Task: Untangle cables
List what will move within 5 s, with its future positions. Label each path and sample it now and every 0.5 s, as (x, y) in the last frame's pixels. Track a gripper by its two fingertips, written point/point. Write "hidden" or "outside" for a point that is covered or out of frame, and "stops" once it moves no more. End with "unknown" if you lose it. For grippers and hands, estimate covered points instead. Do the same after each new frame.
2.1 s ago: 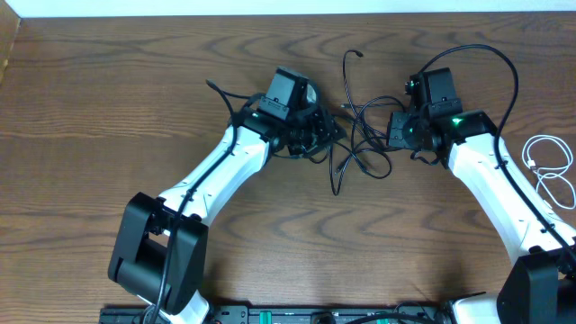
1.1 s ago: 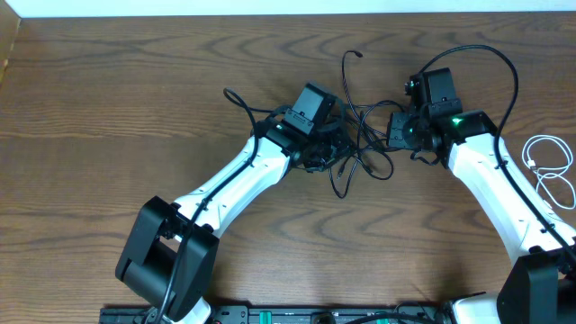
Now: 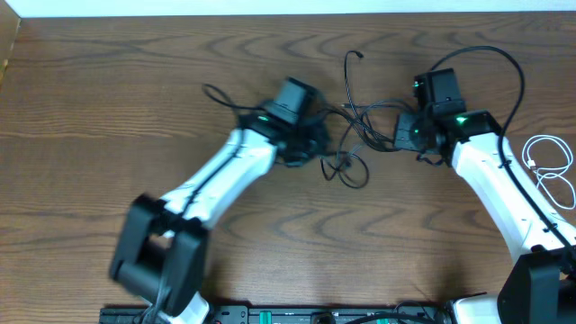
short black cable: (342, 133) (304, 116) (284, 116) (308, 129) (331, 133) (336, 133) (337, 133) (323, 133) (256, 136) (208, 147) (271, 157)
long black cable: (371, 133) (377, 126) (392, 130) (400, 134) (396, 133) (396, 133) (396, 133) (396, 134) (397, 139) (399, 147) (394, 147)
robot's left gripper: (318, 145)/(320, 144) (203, 114)/(204, 113) (148, 109)/(150, 108) (198, 107)/(202, 104) (276, 123)/(309, 123) (331, 161)/(362, 154) (345, 174)/(373, 160) (354, 162)/(355, 162) (257, 100)/(258, 100) (157, 79)/(158, 78) (272, 106)/(273, 105)
robot's right gripper: (412, 135)/(412, 135) (451, 136)/(451, 136) (498, 136)/(498, 136) (459, 126)/(459, 126) (444, 128)/(444, 128) (443, 129)/(443, 129) (443, 129)/(443, 129) (443, 129)/(443, 129) (456, 137)/(456, 137) (475, 143)/(475, 143) (446, 123)/(446, 123)

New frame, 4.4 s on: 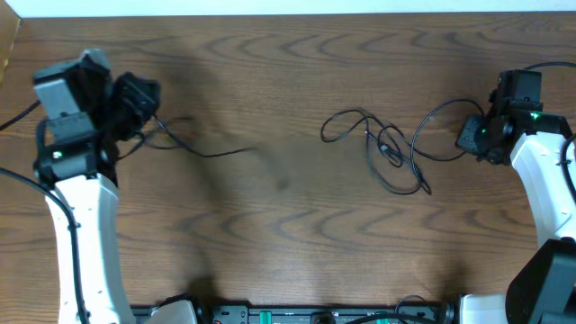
short black cable: (191, 144) (254, 154) (317, 164) (319, 162) stops
long black cable: (400, 147) (395, 147) (390, 148) (388, 149) (387, 151) (400, 134) (420, 108) (438, 95) (423, 95) (417, 90) (436, 111)
robot's left gripper: (156, 85)/(157, 84) (237, 89)/(238, 89) (273, 138)/(275, 138) (252, 145)/(277, 139) (243, 150)/(269, 144) stops
robot's right gripper: (473, 142)/(473, 142) (459, 133)/(459, 133) (423, 109)/(442, 111) (386, 109)/(418, 109) (371, 127)/(397, 126) (381, 119)/(381, 119) outside (497, 25)/(497, 25) (447, 29)/(447, 29) (481, 38)/(481, 38) outside

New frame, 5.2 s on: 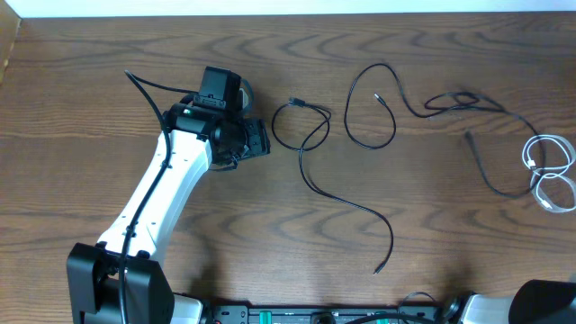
short black cable: (322, 161) (322, 161) (322, 161) (322, 161) (322, 161) (322, 161) (322, 161) (322, 161) (322, 161) (325, 164) (339, 168)
long black cable: (445, 121) (445, 121) (445, 121) (445, 121) (445, 122) (465, 114) (532, 140) (540, 140) stops
robot's left gripper: (242, 150)/(268, 144) (242, 150)/(268, 144) (242, 150)/(268, 144) (242, 150)/(268, 144) (242, 150)/(268, 144) (242, 150)/(268, 144) (242, 150)/(268, 144) (242, 151)/(268, 145) (203, 164)/(235, 156) (187, 167)/(218, 157) (187, 167)/(219, 157)
robot's right gripper: outside outside (457, 84)/(474, 88) (422, 90)/(440, 96) (430, 95)/(431, 96) (505, 63)/(505, 63) outside (531, 78)/(566, 95) (388, 97)/(422, 94) (305, 134)/(336, 132) (314, 141)/(315, 141)

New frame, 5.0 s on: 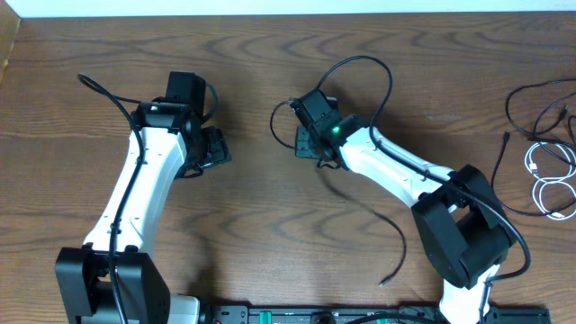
short black cable: (331, 169) (445, 146) (559, 122) (553, 125) (550, 127) stops
long black cable: (540, 136) (539, 140) (538, 144) (537, 147) (541, 153) stops
robot's left gripper: (187, 167)/(219, 157) (187, 167)/(219, 157) (187, 167)/(219, 157) (187, 167)/(219, 157) (187, 167)/(219, 157) (184, 160)/(223, 148) (186, 176)/(228, 171) (171, 185)/(215, 176) (153, 206)/(201, 198) stops
robot's right gripper: (311, 142)/(314, 143) (453, 57)/(453, 57) outside outside (557, 149)/(568, 157) outside (458, 100)/(507, 104) (437, 141)/(483, 145) (446, 158)/(497, 161) (436, 171)/(486, 172) (436, 175)/(487, 176)

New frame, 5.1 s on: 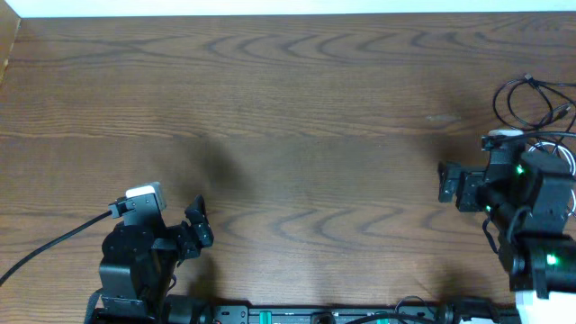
robot's left gripper: (153, 207)/(201, 198) (153, 207)/(201, 199) (153, 207)/(201, 199) (153, 207)/(201, 199) (153, 207)/(201, 199) (151, 214)/(199, 205) (138, 210)/(183, 197) (144, 184)/(186, 173) (152, 188)/(195, 181) stops
robot's right gripper: (441, 164)/(493, 164) (452, 151)/(511, 148) (449, 167)/(506, 166) (436, 181)/(488, 180) stops

